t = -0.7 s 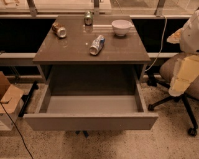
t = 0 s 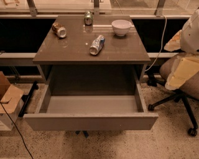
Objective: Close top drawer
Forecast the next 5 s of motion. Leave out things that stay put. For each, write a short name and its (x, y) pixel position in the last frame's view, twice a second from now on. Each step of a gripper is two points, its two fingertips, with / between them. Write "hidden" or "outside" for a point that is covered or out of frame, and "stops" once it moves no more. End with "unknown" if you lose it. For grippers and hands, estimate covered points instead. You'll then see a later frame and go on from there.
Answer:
gray top drawer: (92, 99) (92, 99) (92, 99) (92, 99) (92, 99) (92, 99) (92, 98) (92, 96) (92, 95) (92, 93) (92, 87)
robot gripper with yellow fingers: (165, 48)/(169, 87) (160, 69)/(162, 91) (154, 90)/(156, 95) (148, 113)/(150, 117) (146, 116)/(148, 120) (144, 122)/(146, 125) (141, 123)/(143, 127) (138, 123)/(140, 127) (136, 122)/(137, 126) (133, 119)/(134, 123) (127, 112)/(128, 115)

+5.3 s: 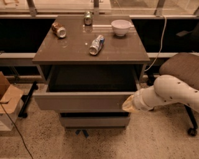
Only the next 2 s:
gray top drawer: (92, 84) (92, 78) (92, 78) (92, 77) (92, 75)
robot gripper with yellow fingers: (123, 106)/(124, 109) (118, 97)/(120, 99) (115, 94)/(116, 97) (112, 91)/(112, 93) (110, 88)/(111, 91)

